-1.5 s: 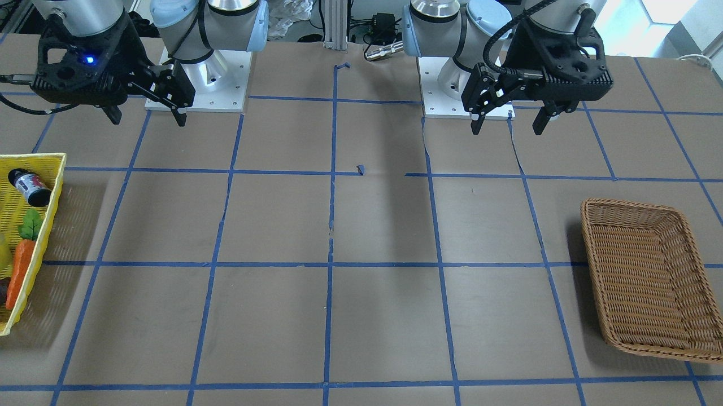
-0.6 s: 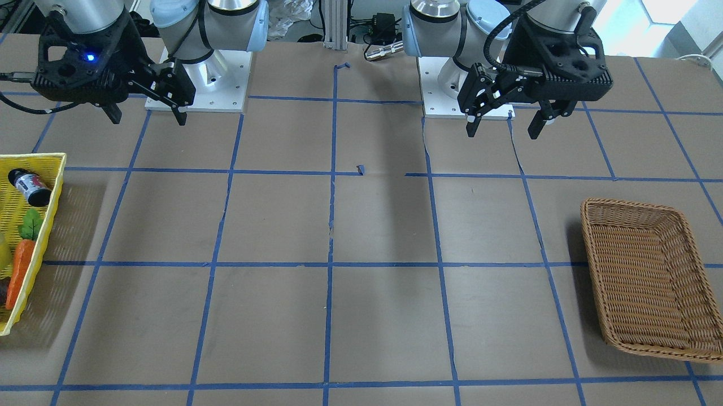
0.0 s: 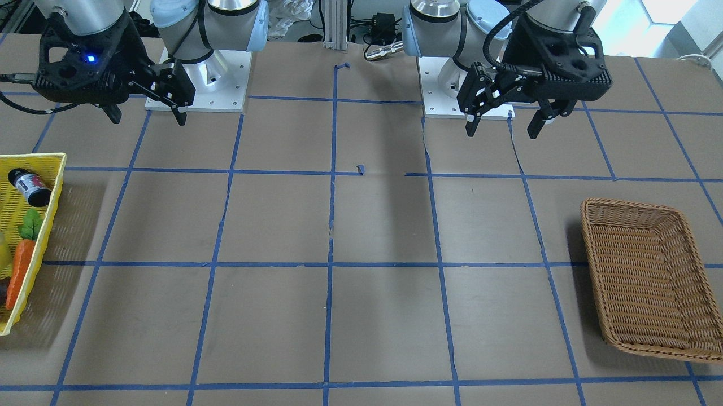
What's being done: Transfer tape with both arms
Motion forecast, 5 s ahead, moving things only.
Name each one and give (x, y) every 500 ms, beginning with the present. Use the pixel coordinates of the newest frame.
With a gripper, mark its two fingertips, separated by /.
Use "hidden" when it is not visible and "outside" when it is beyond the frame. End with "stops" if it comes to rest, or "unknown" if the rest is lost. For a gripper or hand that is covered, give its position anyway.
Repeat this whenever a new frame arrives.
robot's right gripper: (181, 121)/(122, 120) (182, 122)/(123, 121) (181, 122)/(121, 120) (181, 122)/(121, 120) (180, 121)/(120, 119) (180, 121)/(121, 119) (181, 123)/(121, 120) (181, 123)/(122, 120) (181, 124)/(122, 121) (181, 124)/(122, 122) (167, 132)/(107, 134)

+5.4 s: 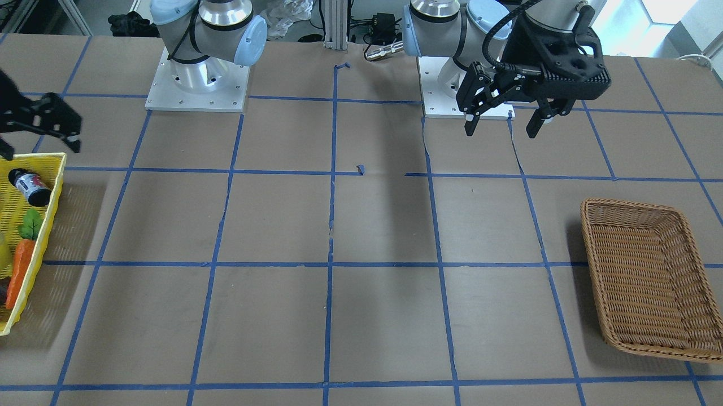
yellow tape roll: hidden hidden hidden hidden hidden hidden hidden hidden (144, 235) (220, 248) (295, 261)
robot's right gripper: (73, 151)/(11, 158) outside outside outside outside outside outside outside (151, 236)/(139, 235) (289, 269)/(279, 265) (319, 261)/(311, 257)

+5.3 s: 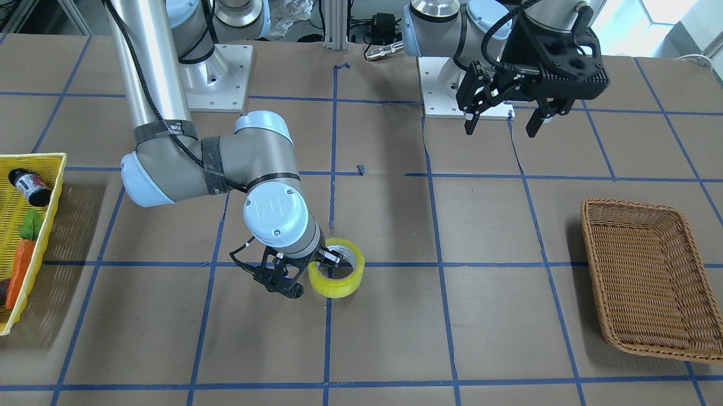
yellow tape roll: (337, 268) (332, 270) (331, 271) (331, 271) (331, 271) (331, 271) (350, 269) (368, 267) (430, 261) (535, 251) (641, 240)
robot's left gripper: (526, 133)/(470, 131) (529, 134)/(473, 132) (516, 174)/(462, 173) (432, 224)/(385, 220) (394, 249)/(352, 248) (380, 261)/(340, 262) (361, 264)/(340, 264) (364, 265)/(354, 264) (449, 267)/(439, 266) (577, 258)/(566, 257) (664, 251)/(653, 248)
robot's right gripper: (321, 256)/(312, 252) (327, 259)/(298, 247) (266, 237)/(221, 223) (206, 175)/(151, 168) (202, 148)/(146, 144) (201, 141)/(145, 137) (200, 137)/(144, 133) (197, 136)/(140, 131) (197, 135)/(139, 130) (196, 134)/(139, 130) (194, 129)/(137, 124)

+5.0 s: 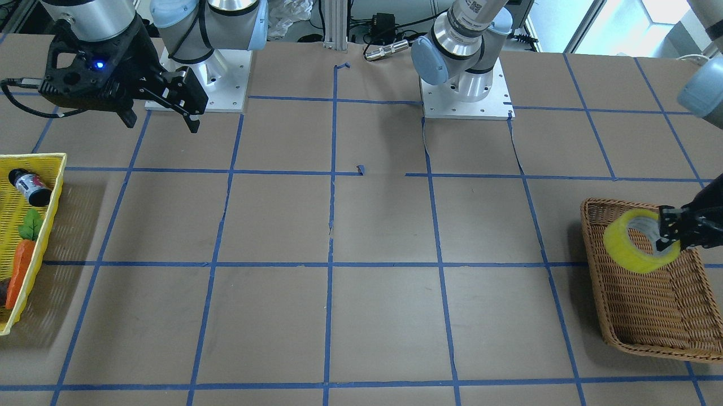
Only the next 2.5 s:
yellow tape roll: (641, 240) (650, 257) (650, 268) (644, 276) stops
robot's left gripper: (664, 251)/(653, 248) (689, 265)/(678, 262) (684, 280)/(660, 273) (688, 257)/(642, 246) (591, 208)/(537, 202) (521, 136)/(463, 133)

